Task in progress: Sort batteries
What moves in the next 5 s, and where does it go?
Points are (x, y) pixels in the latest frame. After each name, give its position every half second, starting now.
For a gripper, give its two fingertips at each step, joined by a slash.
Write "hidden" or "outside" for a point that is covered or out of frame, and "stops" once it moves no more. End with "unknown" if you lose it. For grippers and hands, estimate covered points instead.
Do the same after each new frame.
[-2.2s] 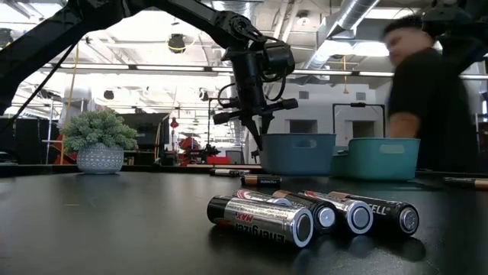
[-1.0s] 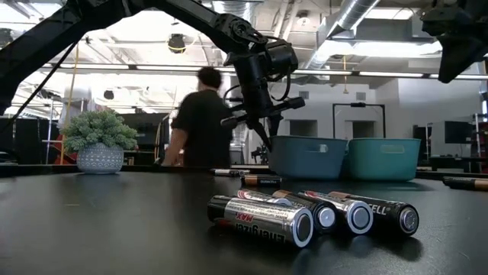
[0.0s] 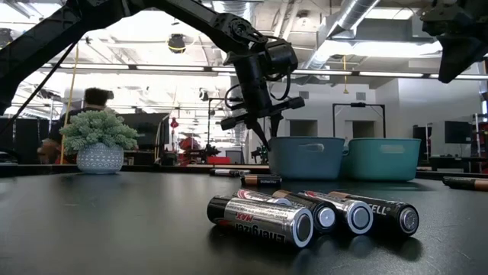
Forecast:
robot's left gripper: (269, 150)/(274, 149) (265, 151)/(272, 149) (267, 145)/(273, 144) (248, 108)/(254, 108) (225, 80)/(228, 80) (198, 69)/(200, 68) (194, 57)/(196, 55) (198, 55)/(200, 52) stops
robot's right gripper: (442, 81)/(446, 82) (445, 82)/(449, 83) (445, 82)/(449, 83) (443, 81)/(447, 83) (379, 60)/(383, 64) (404, 98)/(409, 101) (458, 105)/(463, 106) (475, 133)/(486, 132) (480, 136)/(486, 135) (469, 155)/(478, 152) (458, 166)/(472, 163)

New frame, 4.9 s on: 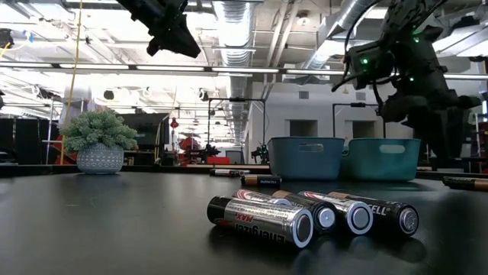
black and copper battery: (457, 182) (457, 182) (457, 182) (457, 182) (456, 182) (460, 177) (457, 159) (437, 128) (408, 97) (374, 103) hidden
robot's right gripper: (449, 160)/(462, 157) (450, 171)/(467, 169) (452, 184)/(472, 182) (446, 184)/(465, 182) (456, 192)/(466, 191) (458, 182)/(465, 182) (438, 162)/(445, 163) (431, 124)/(437, 126) (394, 98)/(399, 100) (355, 119)/(359, 121) (357, 157)/(361, 158)

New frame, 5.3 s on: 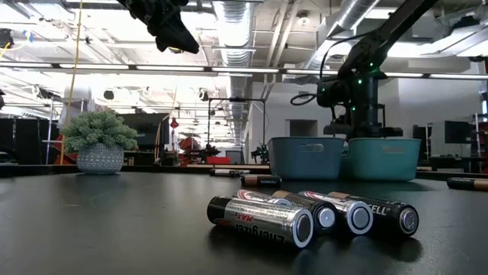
robot's left gripper: (199, 50)/(199, 47) (199, 50)/(199, 47) (199, 49)/(199, 47) (199, 49)/(199, 47) (209, 28)/(210, 25) (207, 5)/outside (210, 13)/(210, 8) (215, 29)/(215, 23) stops
robot's right gripper: (361, 171)/(365, 171) (359, 170)/(365, 170) (358, 155)/(367, 156) (376, 114)/(386, 116) (430, 94)/(440, 96) (472, 129)/(481, 130) (464, 141)/(474, 142) (474, 161)/(479, 159) (469, 177)/(473, 174) (467, 187)/(472, 184) (469, 186)/(471, 184)

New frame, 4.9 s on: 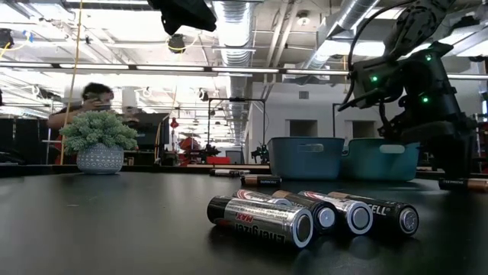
silver and black battery: (465, 183) (468, 165) (471, 147) (417, 113) (350, 74) (298, 114) hidden hidden hidden hidden hidden
robot's left gripper: (215, 27)/(215, 22) (215, 27)/(215, 22) (215, 27)/(215, 22) (218, 44)/(219, 41) (205, 52)/(206, 50) (185, 57)/(185, 56) (176, 64)/(176, 63) (175, 64)/(175, 64) (175, 64)/(175, 64) (182, 57)/(182, 55) (200, 26)/(201, 23)
robot's right gripper: (466, 187)/(470, 184) (474, 185)/(476, 183) (469, 154)/(473, 154) (412, 86)/(417, 88) (336, 73)/(340, 75) (282, 112)/(285, 113) (282, 157)/(285, 158) (288, 172)/(291, 172) (285, 157)/(294, 157) (318, 101)/(327, 101) (405, 102)/(414, 103)

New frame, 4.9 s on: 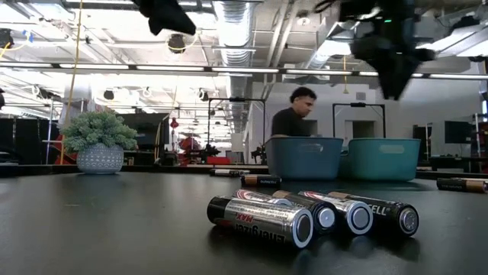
silver and black battery: (472, 183) (472, 183) (472, 183) (471, 183) (470, 183) (463, 174) (441, 119) (327, 76) hidden hidden hidden
robot's left gripper: (196, 31)/(197, 28) (219, 26)/(220, 21) (236, 23)/(237, 18) (225, 41)/(226, 35) (225, 41)/(226, 35) (221, 45)/(222, 40) (221, 55)/(222, 51) (221, 74)/(222, 72) (198, 88)/(198, 87) (188, 83)/(188, 82) (187, 84)/(186, 84)
robot's right gripper: (390, 101)/(399, 101) (458, 124)/(465, 124) (471, 155)/(471, 153) (479, 182)/(475, 177) outside (474, 180)/(474, 179) (440, 119)/(442, 120) (316, 74)/(318, 78) (285, 131)/(288, 132) (294, 165)/(297, 165) (291, 164)/(296, 165)

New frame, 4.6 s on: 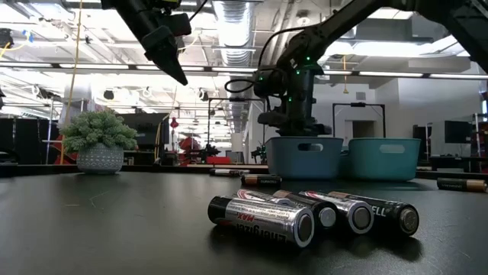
black and copper battery: (461, 185) (461, 185) (461, 185) (461, 185) (461, 185) (461, 185) (461, 185) (461, 185) (460, 185) (456, 185) (452, 179)
robot's left gripper: (188, 83)/(187, 83) (187, 84)/(186, 84) (186, 84)/(186, 84) (186, 85)/(186, 84) (186, 85)/(186, 85) (187, 84)/(187, 84) (195, 70)/(195, 69) (193, 56)/(193, 53) (188, 47)/(189, 43) stops
robot's right gripper: (292, 164)/(296, 165) (291, 164)/(296, 165) (293, 164)/(298, 165) (294, 164)/(299, 165) (293, 162)/(305, 163) (302, 95)/(313, 101) (385, 83)/(396, 88) (449, 133)/(459, 133) (466, 191)/(472, 185) (462, 201)/(466, 196) (463, 198)/(465, 197)

